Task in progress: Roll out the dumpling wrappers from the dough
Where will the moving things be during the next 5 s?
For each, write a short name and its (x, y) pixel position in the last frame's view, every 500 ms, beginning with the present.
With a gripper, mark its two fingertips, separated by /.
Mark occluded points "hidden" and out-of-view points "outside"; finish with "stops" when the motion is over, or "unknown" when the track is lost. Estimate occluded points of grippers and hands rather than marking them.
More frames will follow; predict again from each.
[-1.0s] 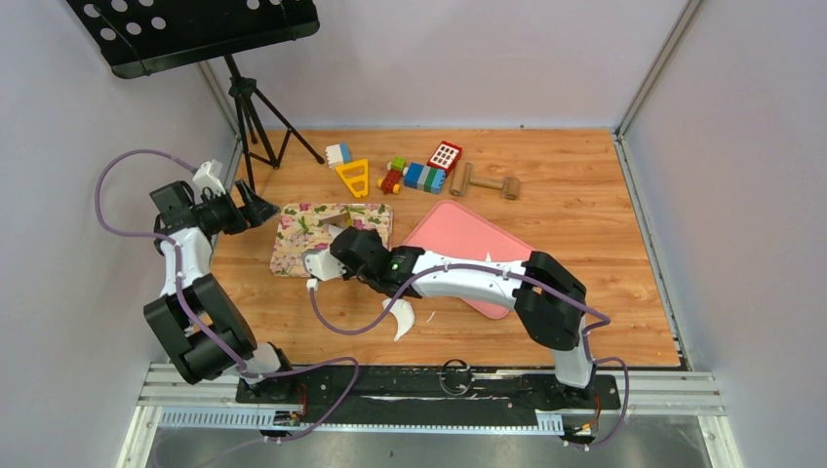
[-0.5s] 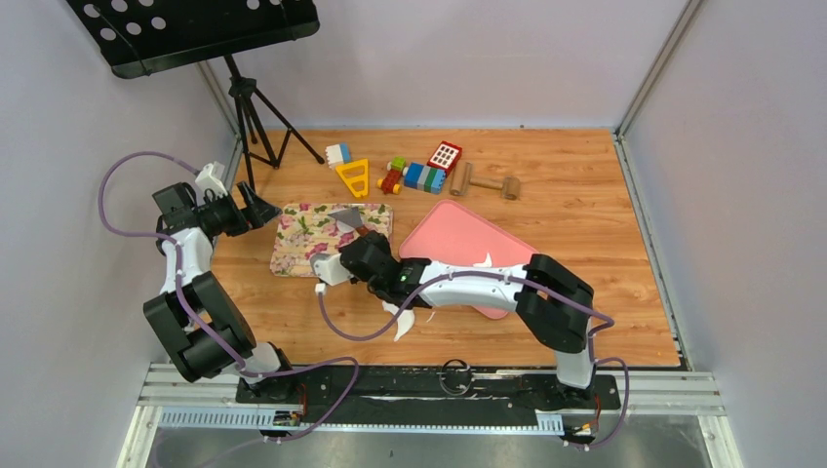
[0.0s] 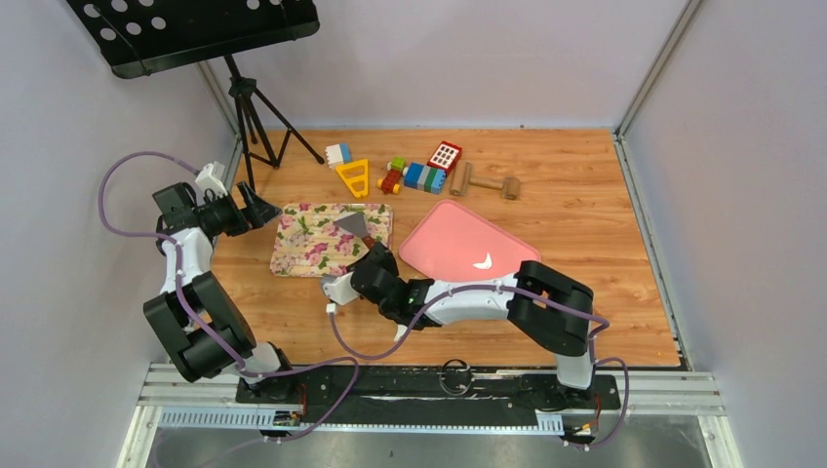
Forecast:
metal scraper with wooden handle: (362, 234) (364, 233) (366, 232) (367, 226) (367, 221) hidden (568, 219) (562, 234) (559, 242) stops
robot's left gripper: (257, 218)/(279, 210) (257, 218)/(279, 210) (257, 218)/(279, 210) (257, 218)/(279, 210) (257, 218)/(279, 210) (269, 213)/(294, 211) (285, 208)/(312, 218) (288, 211)/(315, 223) (290, 213)/(317, 225) (286, 223)/(313, 242) (276, 233)/(309, 255)
robot's right gripper: (379, 249)/(378, 245) (376, 242)/(376, 238) (382, 242)/(381, 238) (381, 237)/(381, 234) (386, 231)/(385, 226) (499, 187)/(502, 183) (587, 229)/(591, 230) (580, 241)/(582, 244) (584, 245)/(605, 261) (618, 231)/(660, 237) (580, 257)/(637, 246)

